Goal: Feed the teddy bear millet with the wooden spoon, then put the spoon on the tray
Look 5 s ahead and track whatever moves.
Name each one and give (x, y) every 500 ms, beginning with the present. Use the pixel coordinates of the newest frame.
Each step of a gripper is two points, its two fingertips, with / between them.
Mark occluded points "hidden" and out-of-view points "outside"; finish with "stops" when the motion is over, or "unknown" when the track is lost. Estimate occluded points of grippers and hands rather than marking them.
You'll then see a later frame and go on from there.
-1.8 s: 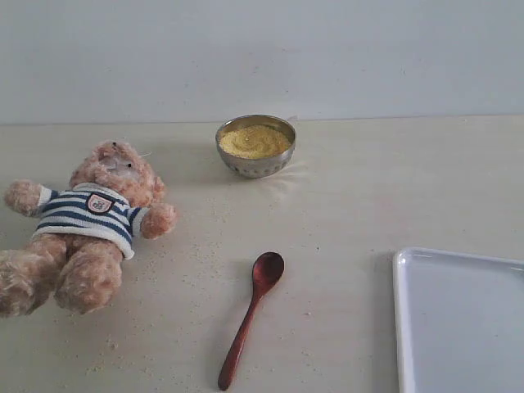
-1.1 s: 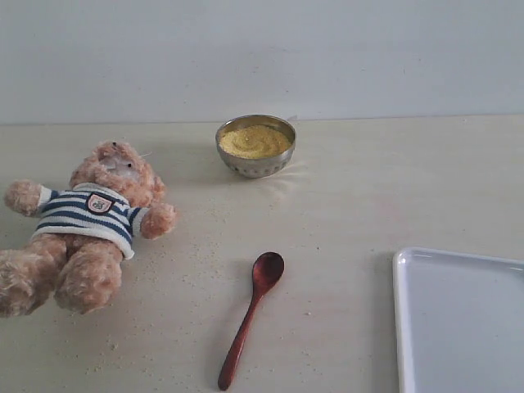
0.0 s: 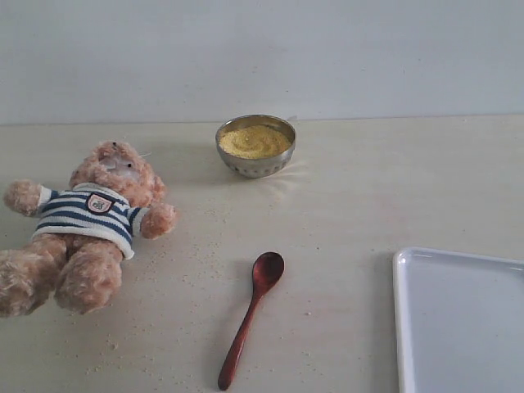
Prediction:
teddy bear in striped shirt: (85, 228) (85, 228) (85, 228) (85, 228) (85, 228) (86, 218) (81, 187) (56, 108) (53, 104) (50, 107) (51, 111)
robot's left gripper: outside (22, 131)/(23, 129) (44, 192)/(56, 161) (36, 219)/(66, 188) (2, 229)/(50, 202) (54, 237)/(97, 215) (83, 209)/(95, 203) (45, 123)/(54, 108) (40, 119)/(49, 104) (36, 122)/(46, 107) (36, 124)/(46, 110)
robot's right gripper: outside outside outside outside outside outside outside outside outside outside (486, 89)/(487, 89)

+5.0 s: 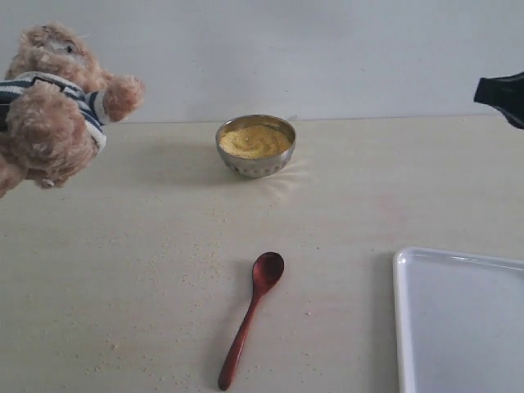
dark red wooden spoon: (252, 314) (252, 314) (252, 314) (252, 314) (252, 314) (253, 315) (251, 318) (248, 320) (246, 321) hidden (337, 79)
robot's right gripper: (486, 89)/(487, 89) (269, 185)/(270, 185) (226, 269)/(228, 269) (197, 327)/(265, 304) (198, 334)/(273, 309) (220, 356)/(292, 331) (243, 357)/(313, 332) (242, 369)/(278, 353) (252, 365)/(266, 358) (282, 296)/(295, 286) (370, 146)/(379, 132)

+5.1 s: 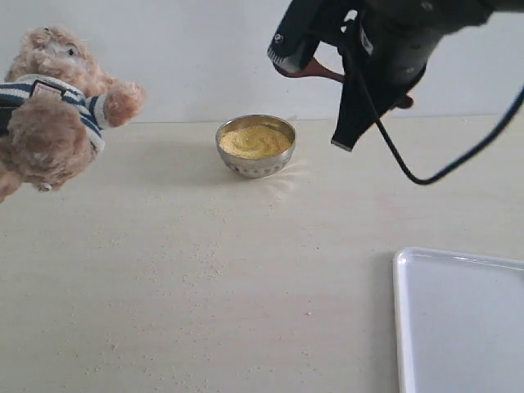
teddy bear in striped shirt: (50, 113) (53, 123) (54, 127) stops
dark red wooden spoon: (337, 79) (287, 122) (279, 131) (282, 131) (301, 124) (292, 115) (296, 125) (294, 136) (296, 135) (296, 140) (288, 145)
robot's left gripper: (35, 126)/(46, 113) (36, 136)/(48, 125) (36, 138)/(48, 128) stops
robot's right gripper: (364, 104)/(372, 89) (319, 114)/(315, 103) (308, 112)/(305, 101) (316, 127)/(313, 116) (332, 130)/(330, 120) (322, 122)/(321, 111) (325, 130)/(324, 120) (321, 144)/(321, 134) (321, 143)/(322, 133) (322, 151)/(322, 140) (316, 155)/(318, 145)

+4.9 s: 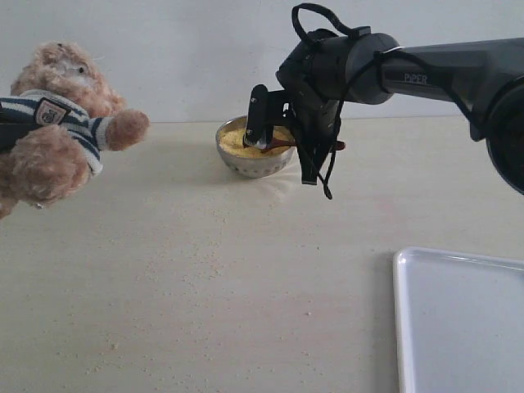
teddy bear in striped shirt: (54, 129) (54, 129) (54, 130) (54, 131) (86, 152) (117, 173) (117, 172) (116, 171) (112, 171) (108, 171) (106, 171)
dark red wooden spoon: (291, 144) (280, 149) (282, 140) (294, 122) (258, 103) (213, 89) (189, 90) (204, 88) (244, 92) (284, 96) (313, 102)
robot's left gripper: (35, 140)/(47, 130) (35, 140)/(47, 130) (35, 140)/(47, 130) (32, 141)/(45, 131) (109, 174)/(120, 167) (124, 174)/(133, 165) (126, 170)/(135, 161) (126, 170)/(135, 161) (128, 169)/(136, 159) (115, 174)/(125, 165) (110, 173)/(121, 164)
robot's right gripper: (317, 154)/(318, 144) (306, 166)/(308, 157) (321, 166)/(325, 158) (326, 140)/(332, 133) (302, 139)/(310, 134) (233, 119)/(241, 112) (232, 113)/(238, 101) (240, 98)/(242, 85) (245, 89)/(247, 74) (318, 97)/(322, 85) (341, 109)/(341, 98)

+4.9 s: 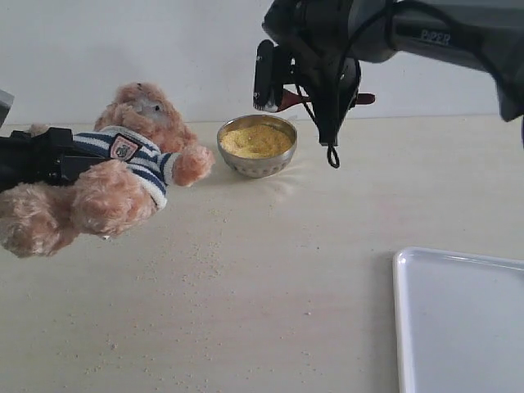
teddy bear in striped shirt: (106, 170) (105, 172) (104, 173) (104, 176) (104, 179) (103, 179) (103, 179) (103, 180) (102, 180) (103, 186) (104, 193)
dark red wooden spoon: (315, 99) (302, 115) (288, 131) (282, 135) (286, 129) (290, 130) (288, 141) (281, 150) (277, 142) (286, 142) (295, 141)
robot's left gripper: (110, 173)/(121, 164) (110, 174)/(121, 166) (110, 175)/(121, 167) (110, 178)/(121, 170) (110, 180)/(121, 172) (108, 180)/(119, 172) (108, 180)/(119, 173) (108, 181)/(119, 173) (108, 181)/(119, 173) (106, 181)/(118, 174) (109, 193)/(120, 187)
robot's right gripper: (343, 110)/(344, 99) (320, 121)/(317, 111) (322, 131)/(319, 122) (322, 139)/(319, 129) (316, 139)/(315, 129) (328, 136)/(328, 126) (319, 152)/(319, 142) (312, 163)/(313, 153) (308, 162)/(310, 152) (328, 160)/(332, 151) (321, 162)/(326, 154)

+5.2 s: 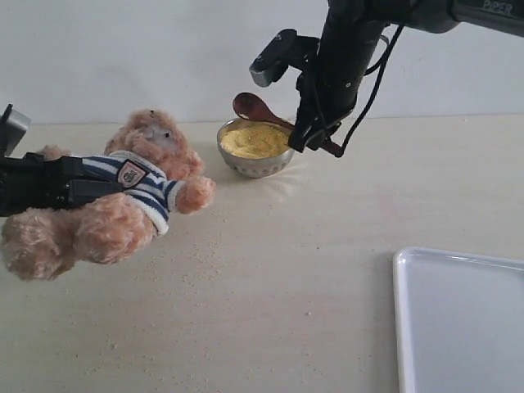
teddy bear in striped shirt: (109, 195) (111, 193) (111, 193) (112, 192) (112, 191) (112, 189) (112, 187) (112, 184) (113, 172) (113, 165) (112, 164)
dark red wooden spoon: (283, 124) (228, 141) (218, 131) (210, 124) (203, 116) (203, 107) (238, 90) (272, 73) (312, 78) (306, 109) (282, 110)
robot's left gripper: (116, 196)/(127, 189) (120, 194)/(130, 187) (120, 194)/(130, 187) (120, 192)/(130, 184) (121, 191)/(131, 184) (122, 191)/(132, 183) (122, 191)/(132, 183) (122, 189)/(131, 181) (123, 174)/(131, 164) (123, 171)/(131, 159) (123, 171)/(130, 159)
robot's right gripper: (308, 149)/(314, 141) (257, 167)/(263, 159) (246, 158)/(252, 150) (222, 142)/(228, 133) (229, 122)/(232, 110) (231, 120)/(233, 107) (235, 131)/(239, 119) (266, 102)/(273, 91) (345, 100)/(352, 93) (324, 132)/(330, 123) (310, 106)/(310, 95)

